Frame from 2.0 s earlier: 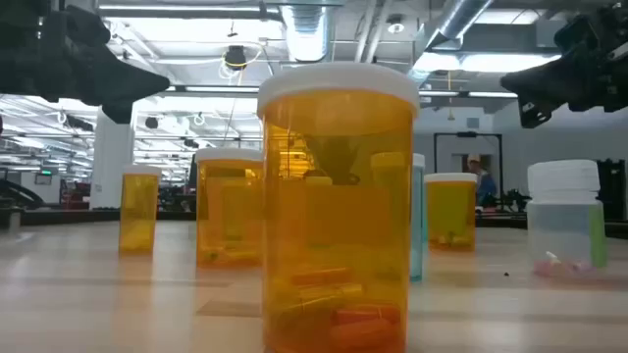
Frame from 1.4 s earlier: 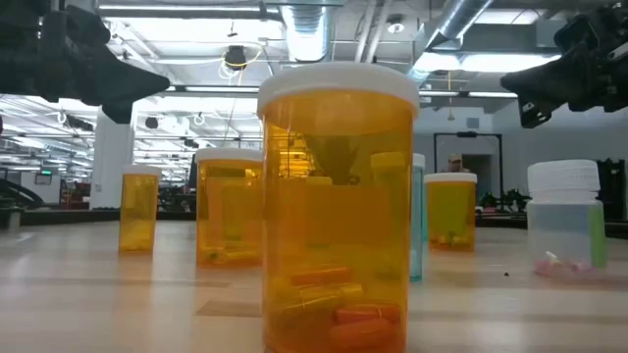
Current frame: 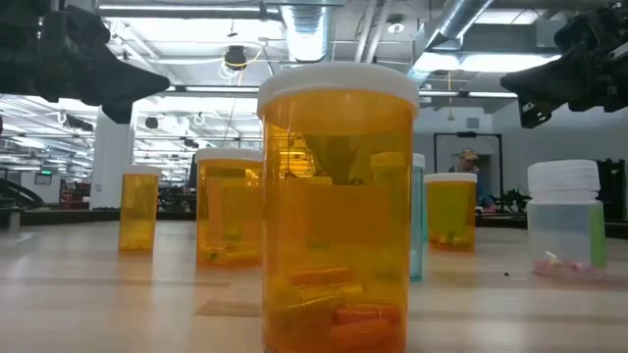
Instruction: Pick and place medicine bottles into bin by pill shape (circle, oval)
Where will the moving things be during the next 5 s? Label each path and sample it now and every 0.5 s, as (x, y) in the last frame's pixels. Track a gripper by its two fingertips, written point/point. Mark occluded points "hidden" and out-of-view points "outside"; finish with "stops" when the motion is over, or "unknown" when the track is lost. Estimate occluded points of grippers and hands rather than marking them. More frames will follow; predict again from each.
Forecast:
robot's left gripper: (170, 87)/(170, 87) (170, 87)/(170, 87) (174, 92)/(174, 92) (171, 51)/(171, 51) outside outside (187, 39)/outside (178, 121)/(163, 95) (178, 139)/(160, 122) (165, 150)/(130, 129) (170, 174)/(131, 156)
robot's right gripper: (507, 80)/(503, 83) (507, 80)/(503, 83) (505, 70)/(501, 75) (498, 40)/(495, 46) outside outside outside/(490, 0) stops

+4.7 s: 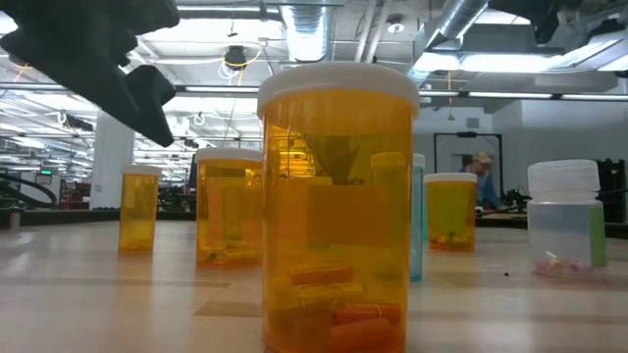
slim amber pill bottle: (139, 209) (139, 209) (140, 208) (142, 205) (155, 192) (210, 136) (248, 124) (264, 155) hidden hidden hidden
robot's left gripper: (171, 145)/(137, 123) (177, 178)/(142, 162) (161, 183)/(134, 174) (151, 189)/(133, 185) (164, 173)/(151, 167) (204, 116)/(200, 110) (254, 108)/(259, 106) (262, 136)/(268, 136) (265, 164)/(271, 164) (256, 178)/(261, 179) (260, 189)/(265, 190)

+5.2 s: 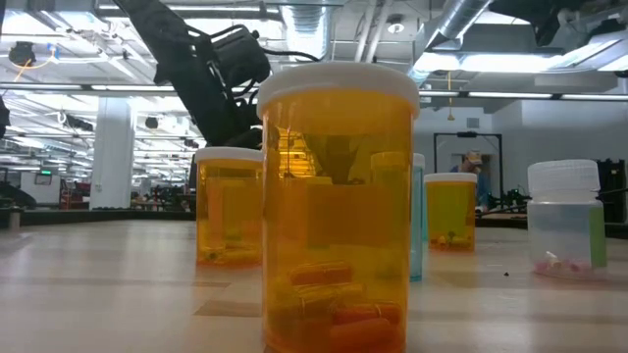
robot's left gripper: (258, 192)/(262, 193) (253, 195)/(258, 197) (252, 194)/(257, 197) (253, 193)/(260, 196) (256, 156)/(263, 157) (263, 82)/(263, 66) (221, 130)/(220, 119) (226, 149)/(226, 141) (234, 168)/(234, 167) (234, 178)/(234, 180) (235, 181)/(235, 182)

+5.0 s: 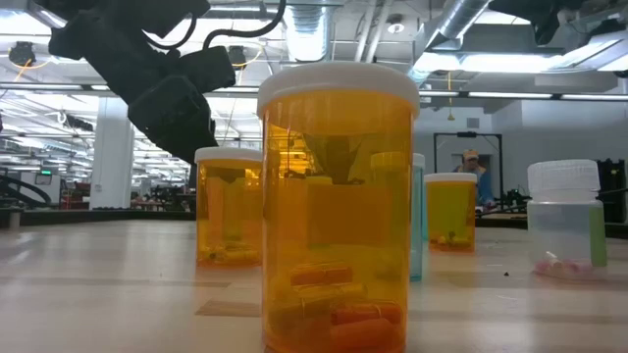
small pale green bottle: (234, 211) (234, 211) (234, 211) (234, 211) (234, 211) (248, 157) (278, 128) (289, 160) hidden hidden hidden
robot's left gripper: (235, 181)/(235, 182) (236, 181)/(235, 182) (236, 189)/(235, 192) (237, 188)/(237, 190) (237, 189)/(236, 190) (252, 142)/(254, 138) (277, 104)/(281, 102) (287, 143)/(291, 144) (291, 176)/(295, 178) (289, 186)/(294, 188) (289, 186)/(294, 188)

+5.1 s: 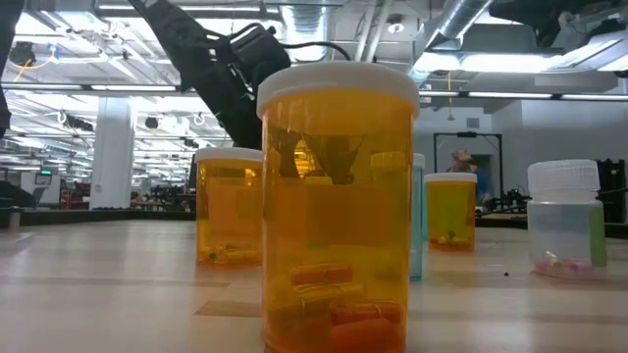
small white-capped bottle: (318, 213) (318, 213) (318, 213) (318, 213) (318, 213) (318, 213) (318, 213) (318, 213) (318, 213) (318, 213) (304, 196)
robot's left gripper: (289, 186)/(294, 189) (289, 193)/(294, 196) (289, 192)/(295, 195) (289, 184)/(298, 188) (297, 110)/(305, 101) (325, 104)/(322, 92) (340, 131)/(338, 118) (334, 160)/(337, 160) (325, 187)/(326, 188) (325, 188)/(325, 188) (335, 153)/(338, 148)
robot's right gripper: outside/(491, 13) outside/(491, 13) outside/(491, 13) outside/(491, 13) outside/(491, 13) outside/(492, 16) (499, 0)/(492, 20) stops

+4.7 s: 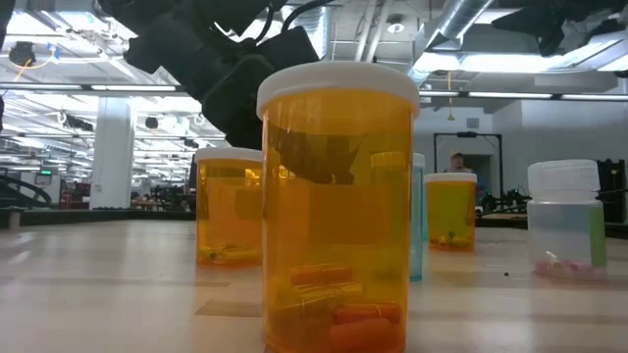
small white-capped bottle: (318, 213) (295, 185) (271, 158) (254, 167) (248, 186) hidden hidden hidden hidden hidden hidden
robot's left gripper: (328, 185)/(328, 185) (327, 98)/(331, 89) (264, 106)/(270, 103) (265, 143)/(271, 141) (257, 172)/(263, 171) (248, 183)/(253, 184) (264, 173)/(269, 173) (274, 162)/(280, 161) (284, 170)/(290, 170) (282, 182)/(289, 182) (285, 188)/(292, 189)
robot's right gripper: (500, 5)/(493, 25) (500, 5)/(493, 25) (500, 7)/(493, 26) (499, 11)/(494, 30) (499, 14)/(494, 33) (499, 15)/(494, 33) (499, 15)/(494, 33) (499, 15)/(494, 33) (499, 16)/(494, 34) (500, 19)/(495, 37) (500, 21)/(495, 39)

